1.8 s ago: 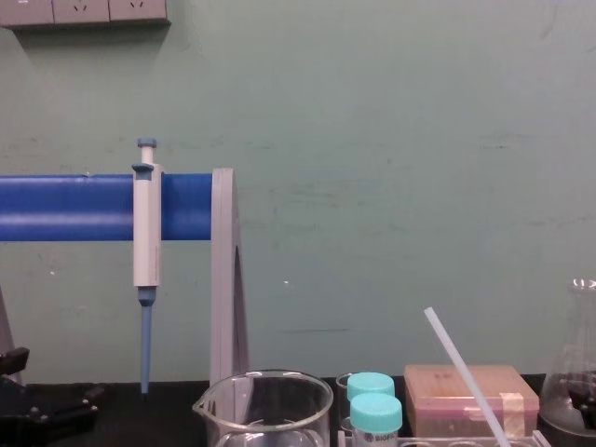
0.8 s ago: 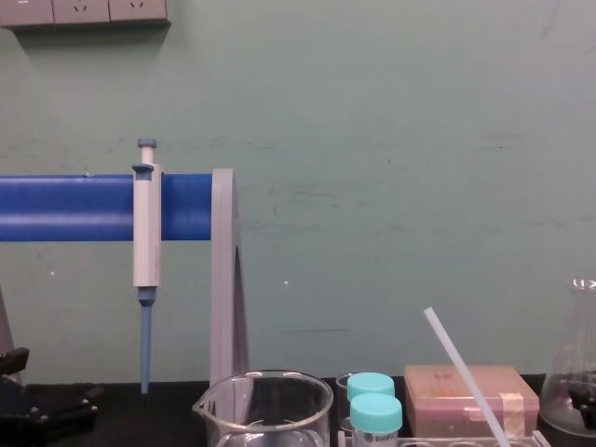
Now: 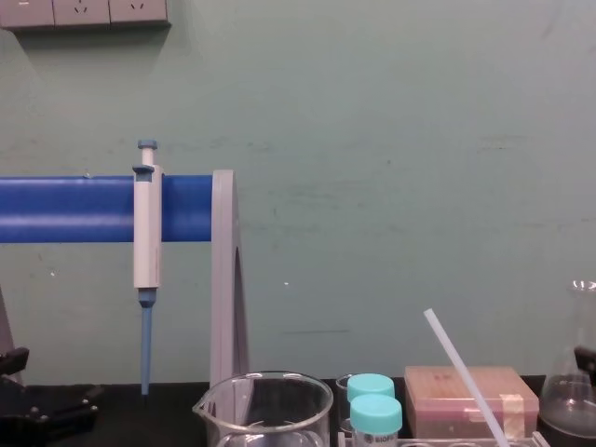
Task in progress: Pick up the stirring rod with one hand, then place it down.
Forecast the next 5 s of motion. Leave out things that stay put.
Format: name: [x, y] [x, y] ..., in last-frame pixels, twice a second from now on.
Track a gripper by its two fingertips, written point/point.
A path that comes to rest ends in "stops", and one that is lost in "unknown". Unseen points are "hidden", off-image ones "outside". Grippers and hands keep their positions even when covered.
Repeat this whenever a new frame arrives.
translucent white stirring rod: [488, 413] [488, 413] [488, 413] [488, 413] [488, 413] [488, 413] [492, 413] [493, 405] [497, 362] [512, 347] [512, 246]
right black gripper: [577, 357]/[594, 342] [548, 299]/[587, 287] [471, 354]/[512, 331] [433, 383]/[475, 355] [430, 384]/[465, 359] [434, 379]/[460, 360] [451, 372]/[462, 365] [452, 361]/[464, 354] [464, 311]/[477, 305] [484, 289]/[499, 284] [493, 181]/[510, 179]

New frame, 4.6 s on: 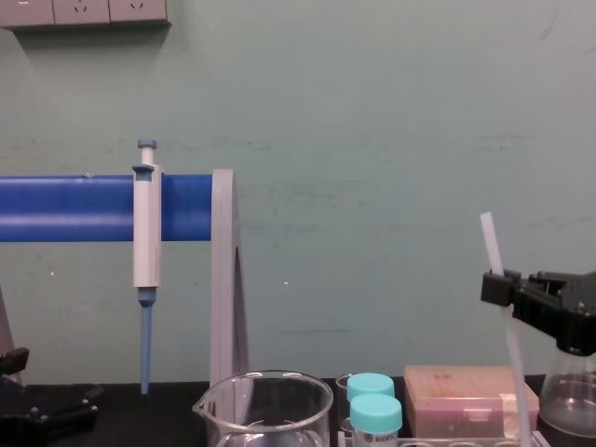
translucent white stirring rod: [513, 345] [512, 222] [513, 209] [510, 204] [512, 207] [512, 206] [510, 208] [508, 211] [508, 211] [508, 211] [510, 219]
right black gripper: [485, 288]/[500, 282] [495, 155]/[512, 153] [495, 150]/[510, 148] [493, 142]/[509, 142] [495, 145]/[511, 143] [494, 144]/[510, 142] [491, 146]/[509, 145] [490, 148]/[507, 146] stops

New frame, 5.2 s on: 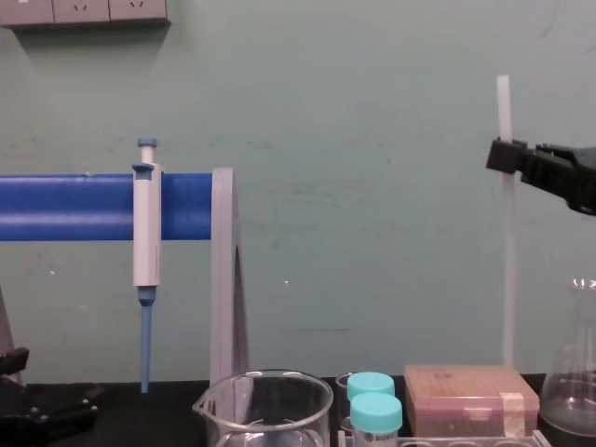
translucent white stirring rod: [511, 224] [530, 298] [526, 341] [519, 380] [517, 413] [513, 416] [491, 414] [482, 413] stops
right black gripper: [491, 155]/[508, 153] [505, 230]/[523, 228] [500, 270]/[518, 266] [493, 316]/[509, 311] [489, 355]/[506, 348] [488, 359]/[505, 349] [477, 366]/[499, 339] [485, 374]/[513, 345] [505, 383]/[540, 360] [526, 391]/[567, 376] [535, 395]/[577, 382]

